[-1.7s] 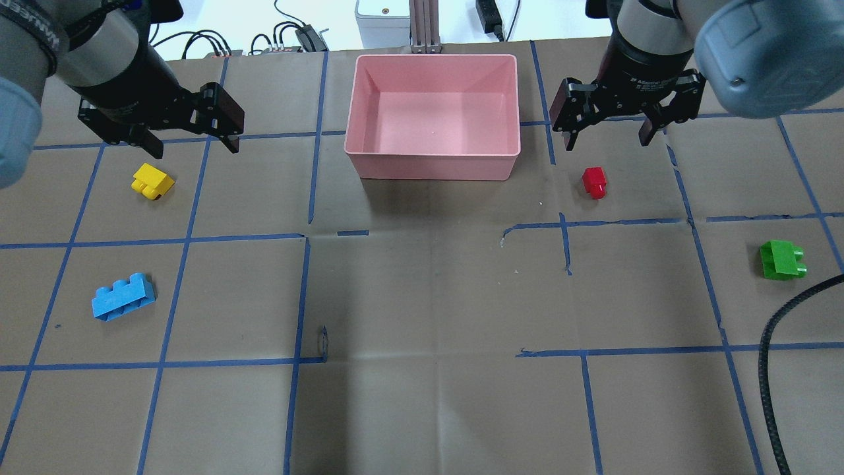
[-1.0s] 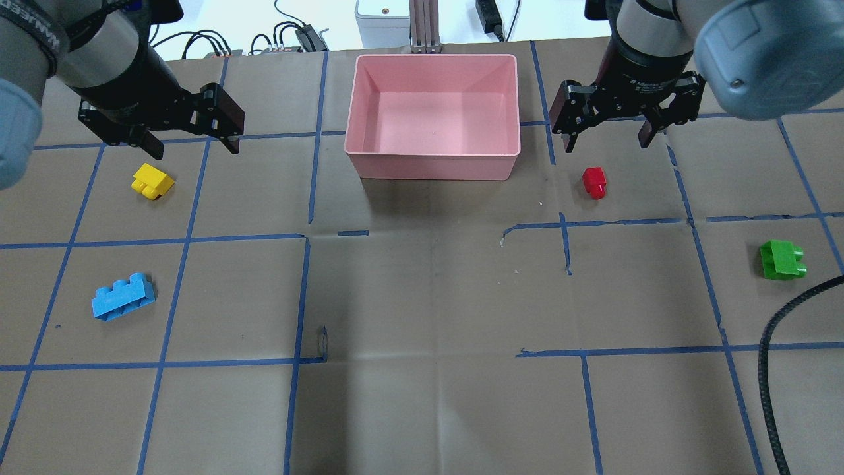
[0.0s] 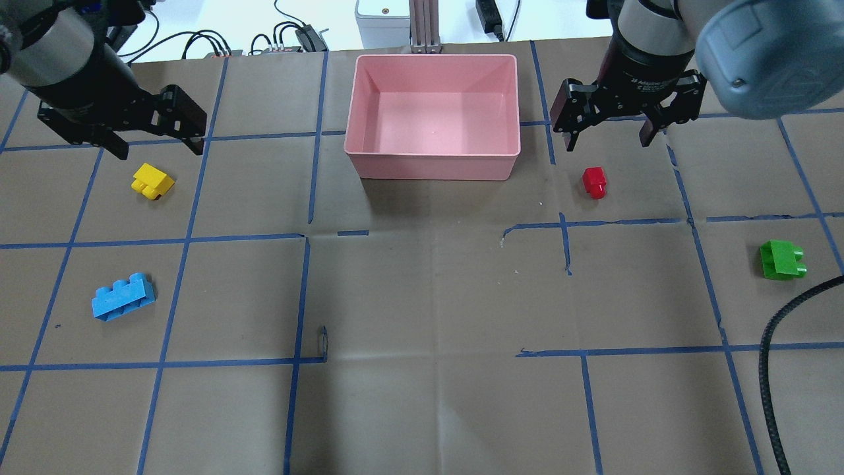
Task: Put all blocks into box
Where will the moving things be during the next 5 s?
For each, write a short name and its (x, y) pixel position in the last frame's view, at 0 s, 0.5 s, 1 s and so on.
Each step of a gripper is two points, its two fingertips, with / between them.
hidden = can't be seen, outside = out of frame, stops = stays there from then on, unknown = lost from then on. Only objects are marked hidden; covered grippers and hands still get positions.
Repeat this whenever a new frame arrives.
blue block: (123, 297) (123, 297) (123, 297) (123, 297) (123, 297) (123, 297) (123, 297) (123, 297) (123, 297) (121, 295) (105, 279)
green block: (782, 260) (782, 260) (782, 260) (782, 260) (782, 260) (782, 260) (782, 260) (782, 260) (782, 260) (779, 254) (751, 212)
robot's left gripper: (129, 154)/(197, 150) (20, 170)/(85, 177) outside/(18, 222) (2, 223)/(19, 271) (46, 229)/(54, 275) (81, 236)/(92, 278) (107, 249)/(119, 289) (122, 265)/(131, 305) (127, 274)/(133, 314) (130, 277)/(134, 315) (131, 281)/(135, 309)
robot's right gripper: (571, 146)/(639, 143) (571, 146)/(639, 142) (601, 141)/(667, 134) (667, 126)/(728, 116) (765, 153)/(825, 148) (779, 194)/(836, 196) (757, 222)/(811, 227) (768, 242)/(821, 249) (762, 253)/(813, 260) (763, 261)/(808, 267) (772, 259)/(807, 262)

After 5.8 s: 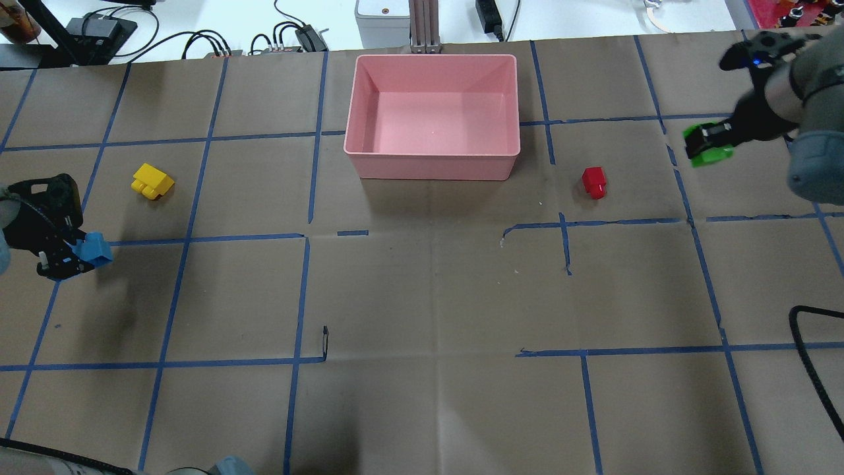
blue block: (80, 255) (66, 202) (81, 154) (168, 119) (255, 83) (347, 73) (398, 95) (390, 125) (384, 129) stops
green block: (708, 144) (547, 94) (431, 67) (427, 94) (423, 120) (421, 132) stops
red block: (595, 182) (595, 182) (595, 182) (595, 182) (595, 182) (595, 182) (595, 182) (595, 182) (595, 182) (596, 180) (601, 154)
robot's left gripper: (85, 240)/(91, 268) (35, 181)/(46, 204) (70, 144)/(93, 154) (134, 114)/(165, 111) (230, 80)/(262, 72) (340, 67)/(373, 58) (384, 94)/(414, 88) (374, 90)/(418, 82) (320, 48)/(372, 36) (205, 40)/(258, 31) (93, 60)/(146, 47)
robot's right gripper: (686, 152)/(719, 145) (500, 90)/(525, 79) (413, 72)/(435, 59) (421, 94)/(454, 76) (476, 84)/(515, 67) (575, 80)/(621, 64) (593, 126)/(636, 115) (584, 164)/(626, 160) (576, 188)/(615, 186) (583, 192)/(605, 191) (591, 172)/(607, 171)

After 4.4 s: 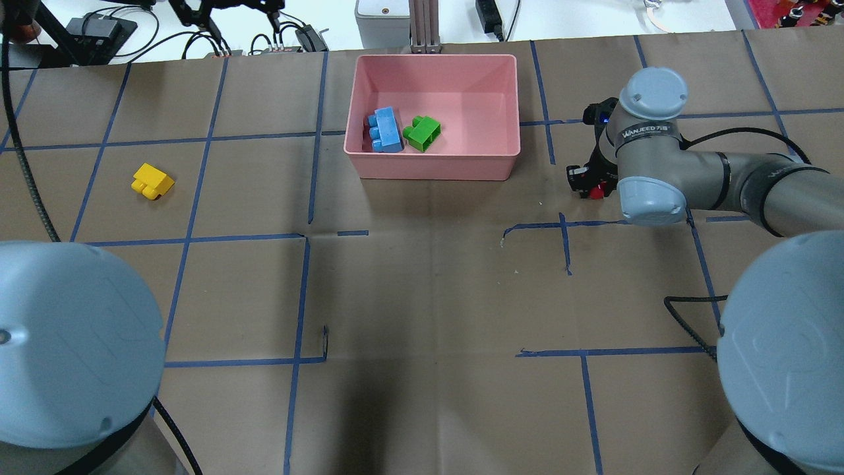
red block: (595, 183) (601, 157) (560, 128) (492, 96) (442, 74) (474, 119) (493, 113) stops
yellow block: (152, 181) (152, 181) (152, 181) (152, 181) (152, 181) (152, 181) (152, 181) (150, 178) (138, 164) (103, 114) (127, 73)
robot's left gripper: (221, 39)/(274, 29) (107, 56)/(160, 45) (38, 92)/(87, 66) (59, 127)/(96, 92) (103, 168)/(132, 132) (130, 194)/(156, 159) (132, 201)/(158, 167) (143, 196)/(161, 172) (134, 182)/(151, 160) (87, 128)/(111, 105) (112, 84)/(144, 67)
robot's right gripper: (580, 192)/(609, 191) (589, 179)/(606, 178) (577, 96)/(595, 93) (463, 78)/(479, 72) (437, 86)/(452, 79) (431, 98)/(473, 79) (493, 104)/(541, 88) (546, 127)/(608, 113) (558, 199)/(624, 185) (564, 206)/(631, 193) (563, 210)/(630, 197)

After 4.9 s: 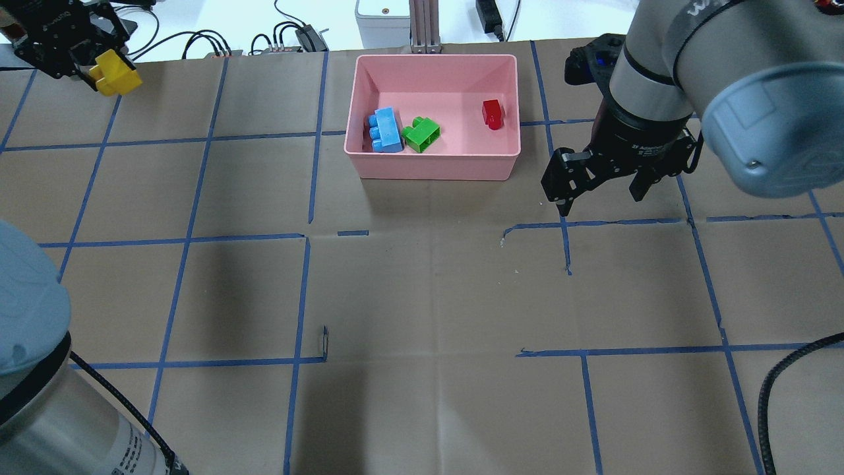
yellow block: (115, 74) (225, 65) (322, 68) (381, 95) (407, 110) (413, 93) stops
robot's left gripper: (101, 87)/(133, 69) (214, 66)/(248, 55) (312, 72)/(345, 65) (363, 99)/(393, 93) (366, 92)/(408, 81) (309, 60)/(359, 44) (234, 76)/(293, 70) (208, 113)/(269, 118) (189, 134)/(253, 139) (186, 131)/(249, 135) (186, 128)/(250, 131)
robot's right gripper: (563, 210)/(630, 197) (562, 212)/(628, 199) (562, 212)/(629, 199) (565, 210)/(632, 197) (567, 210)/(633, 197) (567, 210)/(634, 197) (573, 208)/(640, 196) (583, 205)/(652, 195) (585, 205)/(654, 196) (587, 201)/(655, 191) (588, 198)/(657, 189)

